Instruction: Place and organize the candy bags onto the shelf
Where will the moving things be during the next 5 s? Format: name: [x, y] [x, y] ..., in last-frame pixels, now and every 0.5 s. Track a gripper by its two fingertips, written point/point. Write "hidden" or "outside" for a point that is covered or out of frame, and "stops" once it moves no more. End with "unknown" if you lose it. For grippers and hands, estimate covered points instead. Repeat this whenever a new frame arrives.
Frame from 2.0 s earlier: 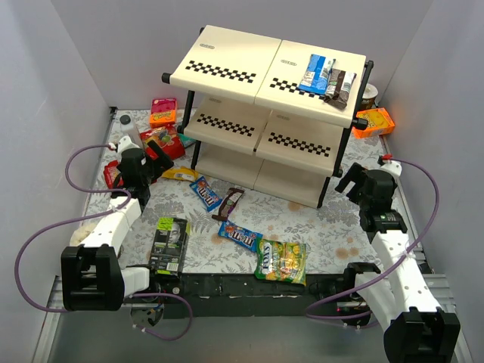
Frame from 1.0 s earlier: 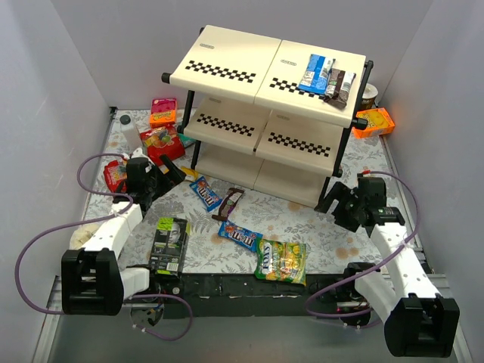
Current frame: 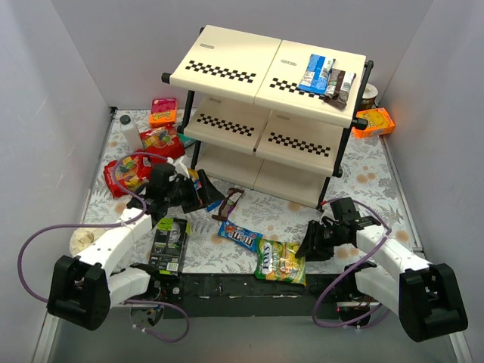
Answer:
green and yellow Fox's candy bag: [281, 261] [279, 252] [278, 248] [278, 249] [278, 250] [258, 205] [236, 156] [223, 130] [226, 117] [223, 114] [219, 115]
robot's left gripper: [208, 205]/[225, 197] [230, 235]/[246, 233] [251, 244]/[267, 244] [263, 247]/[272, 247] [268, 247]/[269, 247] [246, 199]/[247, 198] [227, 151]/[228, 150] [217, 128]/[218, 126] [219, 119]/[220, 118] [214, 123]/[218, 115] [206, 128]/[218, 107]
robot's right gripper: [296, 255]/[303, 258] [298, 252]/[298, 252] [294, 248]/[294, 248] [293, 247]/[293, 247] [291, 243]/[298, 248] [298, 235]/[310, 242] [299, 235]/[311, 242] [297, 234]/[309, 241] stops

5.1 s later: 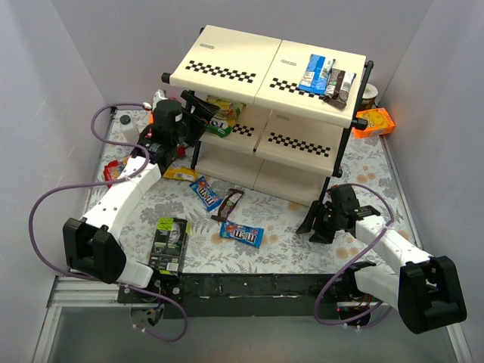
red candy bag: [129, 173] [129, 173] [129, 173] [129, 173] [129, 173] [129, 173] [131, 174] [137, 180] [170, 196] [222, 202] [228, 214]
robot's left gripper: [204, 128]/[217, 107] [167, 146]/[185, 124] [138, 182]/[154, 159] [136, 195]/[148, 170] [142, 194]/[154, 171] [137, 193]/[147, 170] [145, 183]/[147, 179] [149, 190]/[150, 188] [183, 191]/[183, 190] [229, 207]/[230, 206] [217, 208]/[233, 204]
robot's right gripper: [297, 231]/[309, 238] [296, 228]/[314, 238] [297, 224]/[314, 233] [296, 224]/[313, 233] [295, 225]/[311, 234] [295, 225]/[310, 234] [295, 226]/[310, 233] [295, 226]/[310, 233] [293, 225]/[308, 233] [290, 221]/[304, 229] [281, 225]/[296, 232]

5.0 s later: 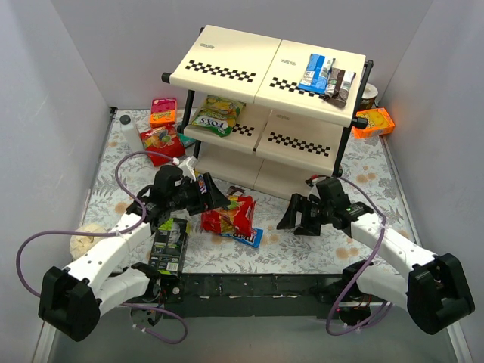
red candy bag: [228, 216] [227, 219] [228, 221] [233, 221] [234, 221] [235, 218] [233, 207] [229, 180] [225, 162] [228, 159] [230, 157]
robot's left gripper: [214, 207]/[230, 202] [206, 223]/[220, 216] [206, 227]/[220, 220] [203, 222]/[220, 214] [213, 224]/[230, 216] [226, 219]/[229, 218] [226, 204]/[227, 204] [221, 176]/[222, 175] [217, 161]/[217, 160] [227, 154]/[227, 153] [229, 159]/[235, 149]
robot's right gripper: [277, 226]/[293, 231] [254, 213]/[270, 211] [239, 218]/[256, 214] [253, 223]/[261, 222] [253, 224]/[258, 223] [253, 222]/[258, 221] [267, 216]/[286, 215] [283, 218]/[302, 218] [295, 222]/[314, 224] [304, 223]/[323, 226] [308, 225]/[326, 228]

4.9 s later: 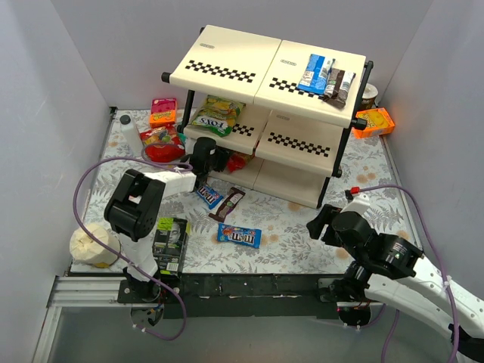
red candy bag: [162, 144] [162, 144] [162, 144] [162, 144] [162, 144] [162, 144] [162, 144] [167, 153] [168, 162] [182, 180] [204, 198]
blue M&M's packet: [206, 193] [206, 193] [206, 193] [206, 193] [206, 193] [206, 193] [206, 193] [207, 193] [209, 193] [222, 195] [245, 204]
brown candy packet: [228, 204] [228, 204] [228, 204] [228, 204] [228, 204] [228, 204] [228, 204] [228, 204] [229, 205] [239, 213] [255, 226]
yellow candy packet: hidden hidden hidden [180, 174] [180, 174] [180, 174] [180, 174] [181, 175] [183, 178] [192, 192] [226, 200]
robot's left gripper: [230, 156]/[233, 150] [227, 169]/[235, 154] [204, 177]/[213, 157] [141, 176]/[149, 153] [145, 168]/[153, 149] [145, 159]/[152, 146] [153, 157]/[154, 156] [159, 163]/[160, 162] [160, 166]/[161, 165] [179, 183]/[179, 183] [201, 209]/[202, 208]
robot's right gripper: [308, 224]/[326, 228] [305, 222]/[323, 226] [298, 221]/[316, 224] [291, 219]/[310, 221] [287, 210]/[306, 211] [289, 208]/[308, 209] [290, 208]/[308, 210] [288, 209]/[306, 211] [284, 209]/[300, 211] [281, 212]/[298, 213] [271, 214]/[291, 218]

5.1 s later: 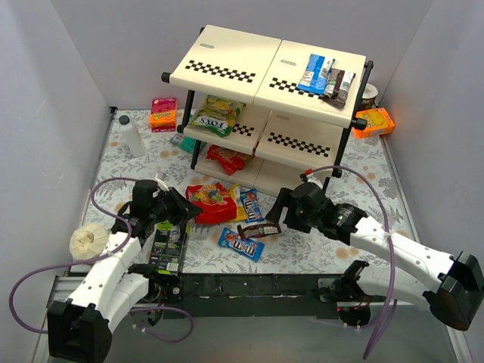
red candy bag: [211, 203] [212, 206] [207, 203] [207, 203] [207, 203] [208, 200] [210, 194] [211, 193] [209, 194] [206, 199] [235, 193]
robot's left gripper: [202, 211]/[203, 209] [199, 220]/[213, 207] [181, 208]/[202, 193] [196, 223]/[213, 205] [209, 230]/[224, 212] [200, 221]/[214, 204] [192, 211]/[204, 192] [200, 213]/[210, 194] [204, 199]/[205, 196] [199, 206]/[202, 203] [227, 200]/[230, 197]
robot's right gripper: [266, 217]/[286, 223] [250, 219]/[263, 236] [231, 201]/[245, 211] [235, 203]/[244, 202] [234, 214]/[239, 212] [237, 220]/[242, 218] [240, 218]/[245, 216] [246, 221]/[252, 219] [249, 219]/[255, 217] [261, 211]/[268, 209] [309, 208]/[317, 209]

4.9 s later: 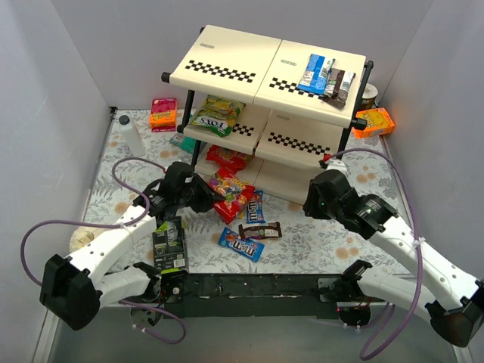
green and yellow Fox's candy bag: [219, 115] [219, 115] [228, 102] stops
red candy bag: [230, 157] [230, 157] [236, 147] stops
red candy bag: [230, 194] [273, 185] [286, 173] [290, 178] [295, 182] [292, 183] [293, 182] [292, 181] [293, 180] [295, 175] [297, 170]
cream three-tier shelf: [268, 116] [268, 116] [276, 105] stops
robot's left gripper: [222, 200]/[225, 198] [264, 189]/[267, 186] [283, 178]/[285, 175] [287, 183]/[289, 181] [284, 189]/[296, 177] [265, 197]/[284, 180] [201, 201]/[219, 180] [191, 200]/[210, 180] [193, 195]/[210, 175] stops
robot's right gripper: [304, 207]/[311, 207] [322, 218]/[330, 220] [329, 218]/[337, 220] [329, 221]/[337, 222] [325, 220]/[337, 222] [308, 213]/[328, 212] [277, 212]/[293, 203] [274, 201]/[284, 190] [281, 198]/[284, 195] [297, 180]/[297, 180] [296, 165]/[296, 165]

